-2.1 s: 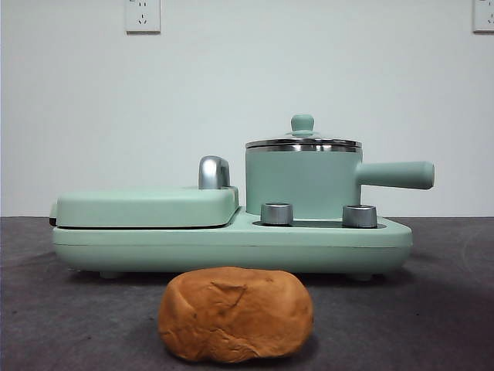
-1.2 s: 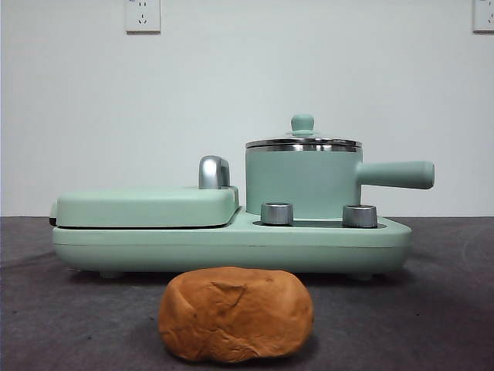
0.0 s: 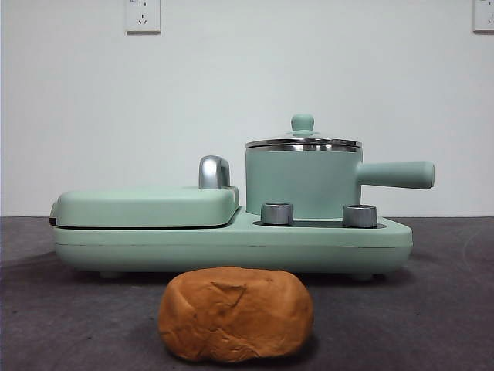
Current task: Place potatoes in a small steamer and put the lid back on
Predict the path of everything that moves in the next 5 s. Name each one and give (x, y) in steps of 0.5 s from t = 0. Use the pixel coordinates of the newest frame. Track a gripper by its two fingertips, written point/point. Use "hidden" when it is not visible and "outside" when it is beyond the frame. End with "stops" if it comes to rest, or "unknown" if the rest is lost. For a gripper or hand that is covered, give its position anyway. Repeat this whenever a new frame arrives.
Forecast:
glass lid with green knob: (303, 136) (303, 136) (303, 136) (303, 136) (303, 136) (303, 136) (303, 136) (303, 136) (303, 135) (302, 130) (277, 52)
left gripper: outside outside outside (160, 32)/(181, 9) (227, 69)/(254, 51) (280, 102)/(309, 92) (295, 114)/(325, 108) (293, 126)/(325, 121) (302, 129)/(320, 126) (304, 125)/(318, 122) (279, 39)/(296, 36)
right gripper: outside (445, 12)/(457, 24) (444, 12)/(459, 26) (443, 11)/(461, 29) (445, 15)/(465, 32) (447, 17)/(467, 33) stops

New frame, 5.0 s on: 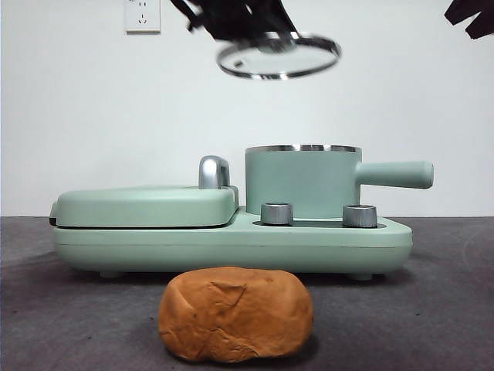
glass lid with green knob: (279, 54) (229, 18) (166, 23) (112, 26) (113, 15) stops
brown potato: (235, 315) (235, 315) (235, 315) (235, 315) (235, 315) (258, 241) (310, 74) (329, 46) (310, 103) (306, 157) hidden
left gripper: (279, 39)/(296, 36) outside outside (116, 6)/(151, 8) outside outside outside outside outside outside outside
right gripper: (448, 19)/(469, 35) (439, 25)/(460, 42) (388, 63)/(406, 85) (301, 146)/(317, 155) (244, 268)/(263, 250) (250, 239)/(279, 222) (298, 61)/(344, 59) (317, 35)/(356, 38) (298, 97)/(330, 97) (293, 152)/(319, 151) (289, 158)/(316, 156)

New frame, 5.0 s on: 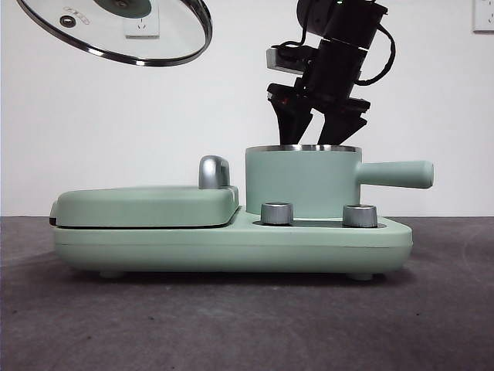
glass lid with green knob: (113, 15) (114, 16) (163, 26) (241, 71) (276, 102) (291, 118) (298, 129) (305, 133) (312, 134) (310, 134) (306, 134)
left gripper: outside outside (170, 6)/(199, 5) (239, 55)/(260, 50) (276, 89)/(293, 85) (291, 108)/(307, 103) (299, 123)/(313, 118) (306, 128)/(321, 124) (314, 129)/(329, 124) (312, 129)/(326, 124) (307, 129)/(322, 125)
right gripper: (287, 162)/(315, 160) (332, 45)/(355, 54) (443, 15)/(454, 22) outside outside outside outside outside outside outside outside

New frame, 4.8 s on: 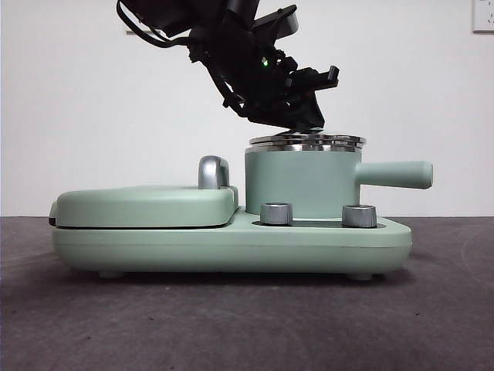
left gripper: (309, 128)/(323, 124) (305, 131)/(320, 126) (293, 132)/(315, 128) (251, 79)/(283, 69) (135, 62)/(172, 41) (96, 53)/(117, 38) outside outside outside outside outside
right gripper: outside outside outside outside (439, 60)/(479, 73) (444, 60)/(466, 68) (448, 60)/(455, 65) (448, 60)/(455, 65) (448, 60)/(455, 65) outside outside

